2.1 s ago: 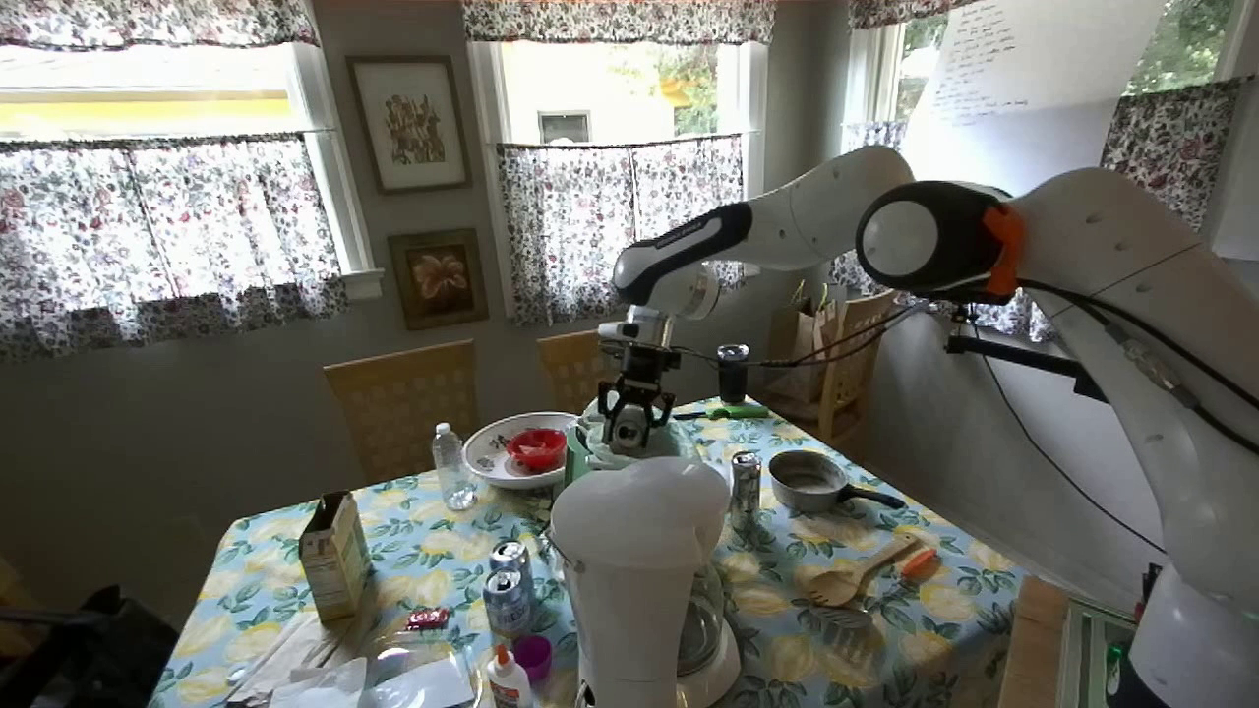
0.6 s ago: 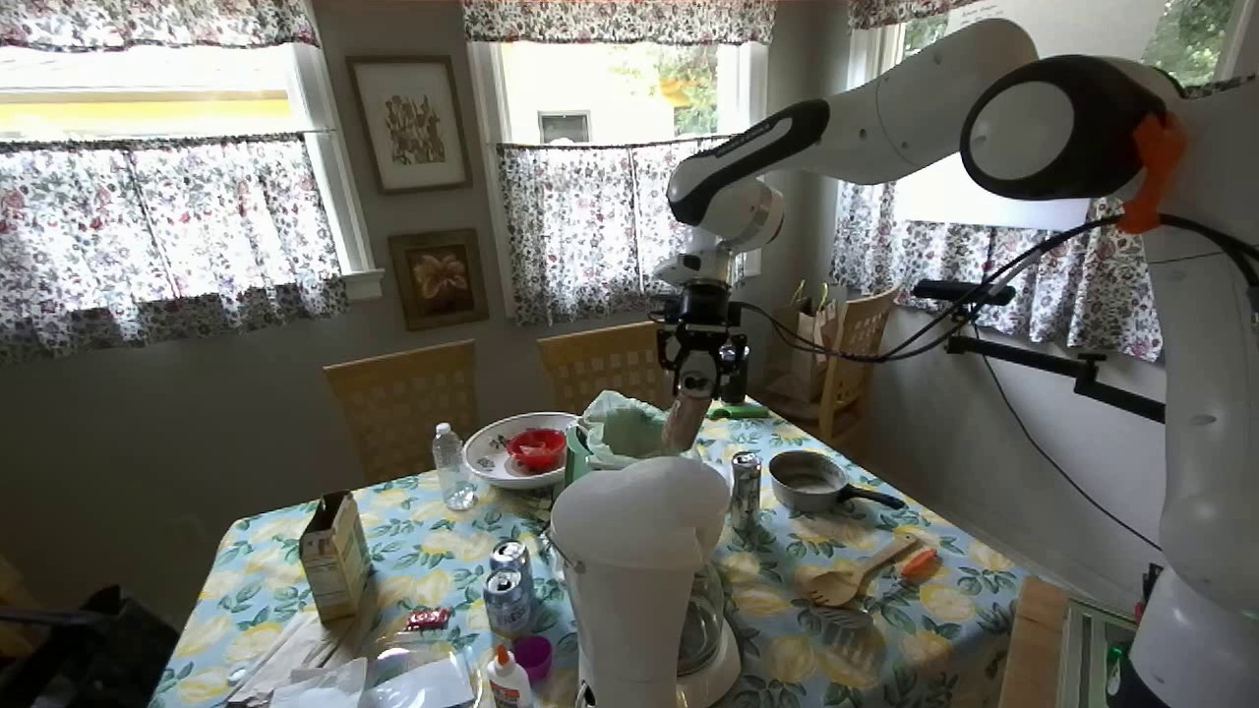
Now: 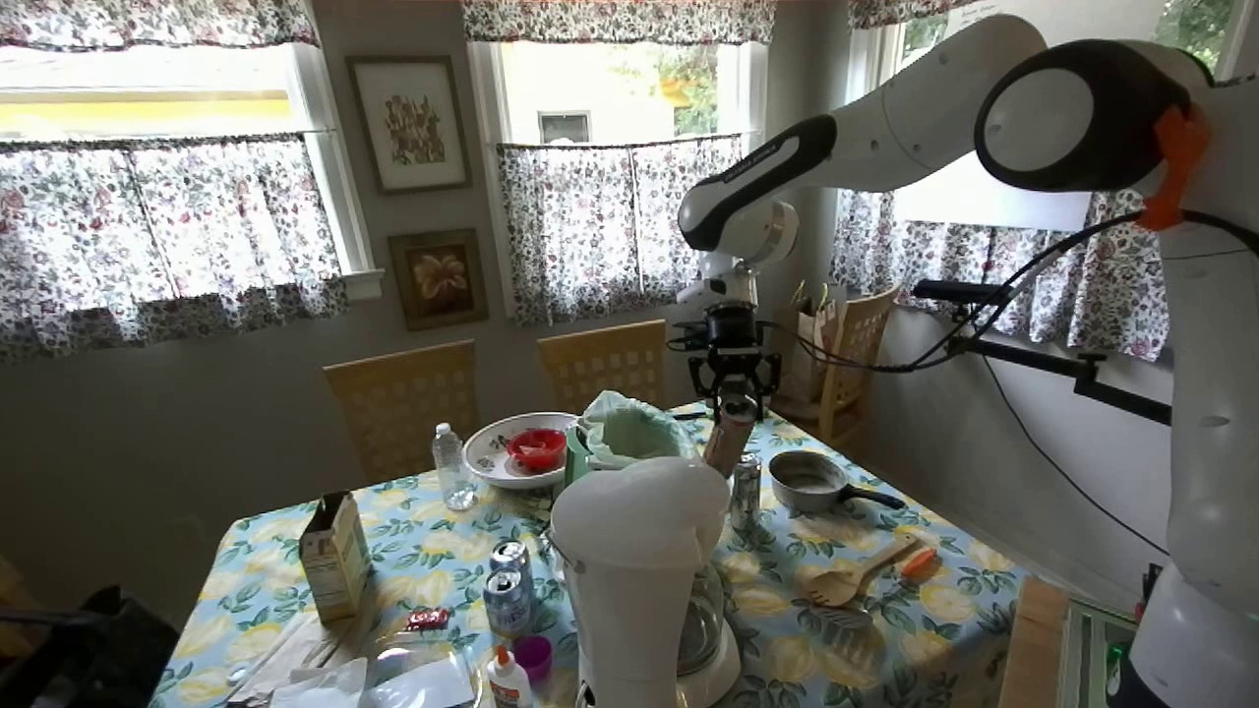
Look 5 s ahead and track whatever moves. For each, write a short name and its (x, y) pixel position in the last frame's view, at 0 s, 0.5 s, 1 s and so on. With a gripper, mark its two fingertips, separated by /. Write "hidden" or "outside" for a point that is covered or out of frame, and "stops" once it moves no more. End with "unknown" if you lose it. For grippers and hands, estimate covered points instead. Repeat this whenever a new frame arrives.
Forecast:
tall copper-pink drink can: (728, 439) (744, 456) (756, 471) (761, 475) (759, 480) (758, 493) (762, 503) (768, 508) (769, 514) stops
gripper: (723, 424)/(761, 422) (748, 446)/(786, 440) (756, 461)/(793, 454) (764, 460)/(799, 454) (762, 468)/(796, 461) (752, 487)/(787, 480) (767, 492)/(801, 485) (773, 498)/(806, 490) (774, 506)/(806, 495) stops

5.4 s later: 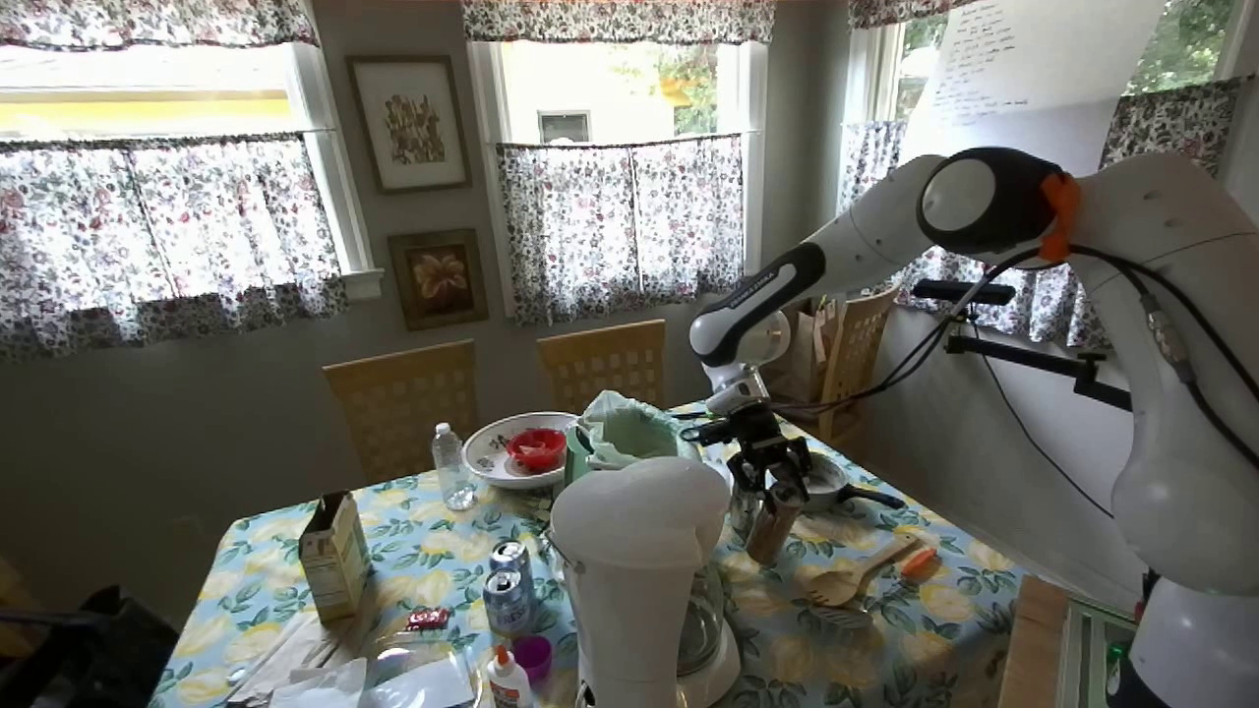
tall copper-pink drink can: (773, 523) (773, 520) (773, 517) (771, 515) (771, 515) (769, 515) (767, 517) (775, 525) (795, 531) stops
gripper: (778, 512)/(808, 502) (777, 510)/(807, 500) (778, 506)/(807, 494) (778, 506)/(806, 494) (776, 505)/(805, 493) (775, 504)/(804, 492) (771, 507)/(800, 495) (780, 509)/(810, 497) (798, 512)/(827, 499) (802, 525)/(831, 510) (792, 525)/(821, 511)

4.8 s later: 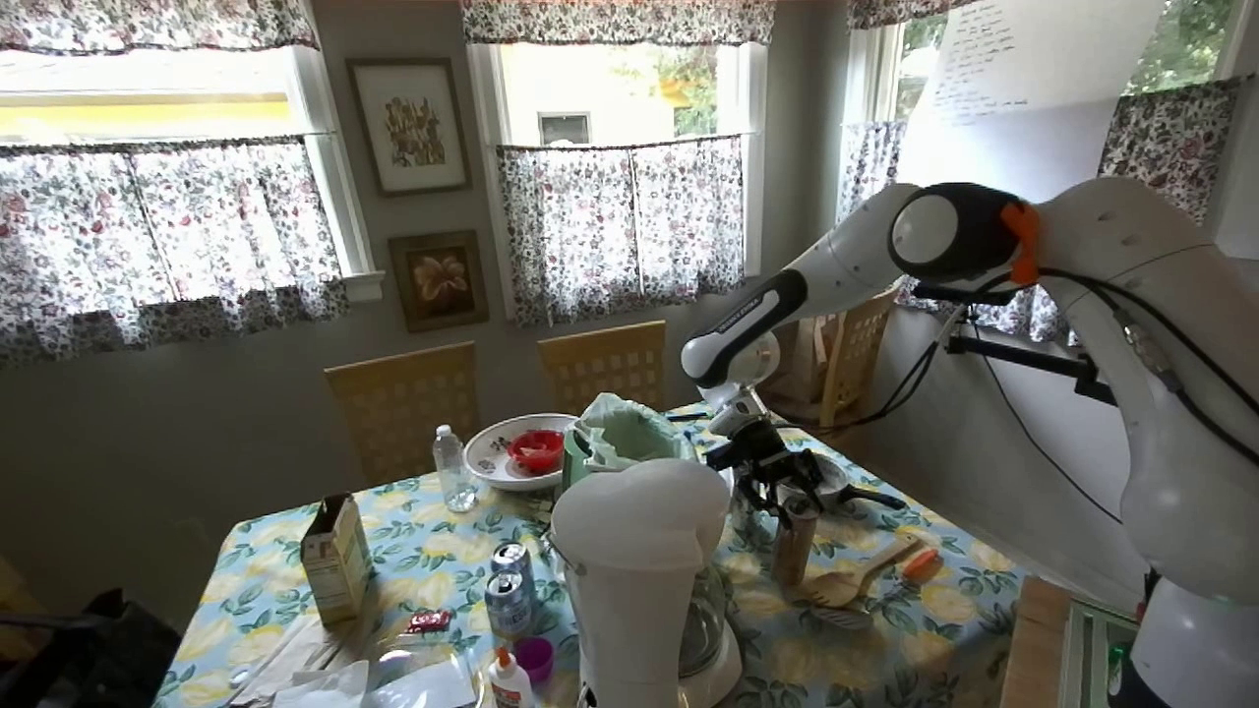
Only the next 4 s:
gripper: (794, 526)/(823, 512) (787, 524)/(820, 508) (776, 521)/(821, 501) (777, 519)/(822, 500) (784, 510)/(829, 492) (780, 495)/(827, 479) (767, 476)/(814, 460) (756, 455)/(803, 441) (754, 446)/(802, 431)

